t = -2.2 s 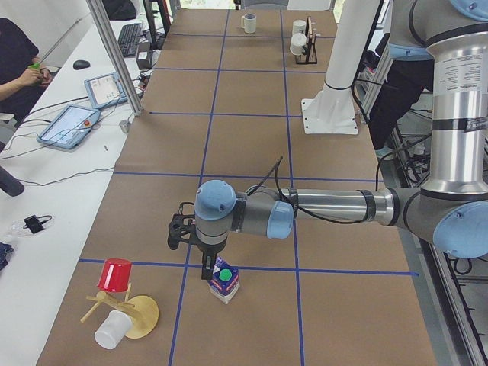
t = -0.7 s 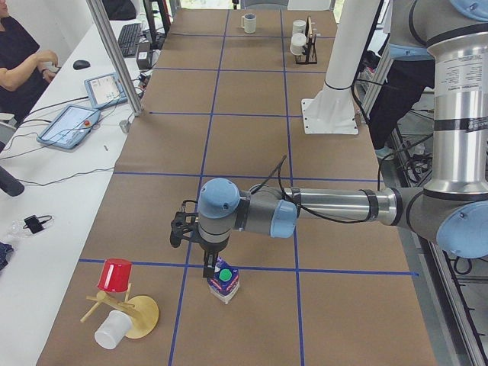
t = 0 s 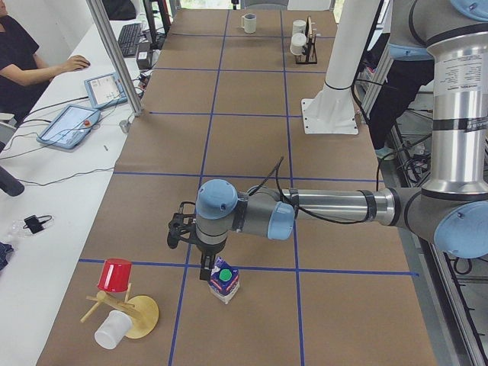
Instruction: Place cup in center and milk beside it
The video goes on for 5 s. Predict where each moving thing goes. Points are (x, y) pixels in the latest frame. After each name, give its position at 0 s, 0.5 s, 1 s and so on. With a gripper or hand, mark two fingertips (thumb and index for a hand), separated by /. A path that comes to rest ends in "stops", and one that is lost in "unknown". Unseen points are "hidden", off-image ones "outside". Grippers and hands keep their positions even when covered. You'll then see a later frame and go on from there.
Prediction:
white mug: (249, 24) (249, 24) (249, 24) (249, 24) (249, 24) (248, 24) (243, 21) (225, 16) (207, 30) (202, 52) (210, 82)
right gripper: outside outside outside outside (250, 15)/(250, 12) (249, 16)/(249, 14) (244, 15)/(244, 13) (227, 10)/(227, 8) (208, 23)/(208, 21) (203, 45)/(203, 42) (211, 75)/(211, 72)
human hand on the right: outside outside outside outside outside outside (124, 35)/(135, 29) (115, 36)/(124, 31) (59, 40)/(57, 42) outside outside

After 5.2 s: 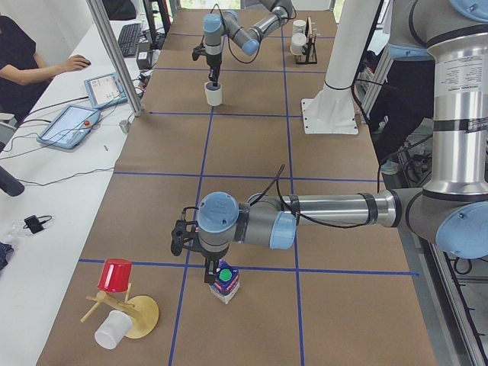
left gripper: (210, 283)/(212, 268) (210, 284)/(213, 269) (210, 283)/(212, 269) (207, 278)/(210, 264) (203, 272)/(207, 258) (203, 277)/(208, 264) (203, 284)/(210, 271) (203, 283)/(212, 271) (202, 284)/(214, 272) (201, 287)/(214, 275) (199, 286)/(213, 274)
right gripper: (214, 87)/(214, 84) (215, 92)/(215, 89) (213, 95)/(214, 90) (209, 79)/(209, 74) (203, 59)/(204, 55) (205, 48)/(206, 44) (207, 38)/(208, 34) stops
human hand on the left: (82, 66)/(91, 63) (82, 66)/(91, 63) (82, 66)/(91, 63) (77, 64)/(84, 59) (71, 61)/(76, 55) (61, 71)/(66, 68) (51, 82)/(55, 82) stops

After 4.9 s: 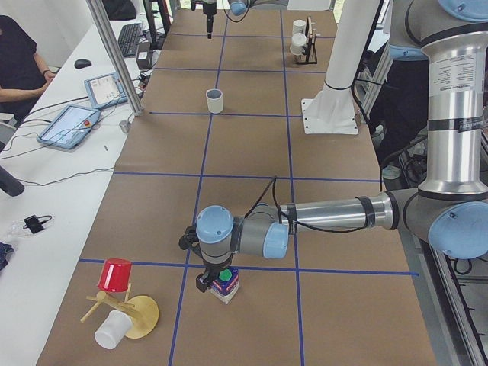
blue and white milk carton: (223, 282) (211, 262) (198, 242) (190, 211) (197, 151) (205, 118) (213, 104) stops
left gripper: (201, 290)/(214, 278) (189, 264)/(204, 252) (178, 239)/(193, 227) (172, 203)/(187, 193) (184, 140)/(193, 134) (195, 106)/(201, 101) (207, 90)/(209, 85) (205, 92)/(207, 87) (202, 96)/(204, 89) (199, 99)/(201, 91) (201, 150)/(203, 140)
right gripper: (210, 39)/(210, 34) (210, 39)/(210, 35) (210, 39)/(210, 35) (210, 39)/(211, 35) (210, 39)/(211, 35) (211, 39)/(212, 35) (212, 38)/(213, 34) (212, 39)/(213, 35) (213, 39)/(214, 35) (213, 40)/(214, 35) (219, 29)/(219, 25)

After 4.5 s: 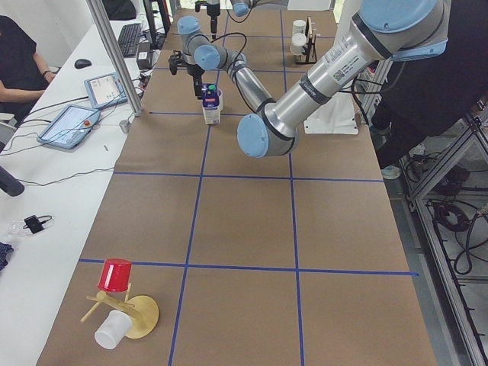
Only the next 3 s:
left gripper: (199, 99)/(201, 91) (201, 152)/(203, 142) (202, 204)/(205, 193) (207, 251)/(209, 239) (218, 278)/(219, 264) stops
right gripper: (213, 40)/(214, 35) (219, 29)/(219, 24) (224, 17)/(224, 13) (229, 9)/(229, 6) (230, 10)/(230, 6) (232, 7)/(232, 4) (233, 5)/(233, 2)

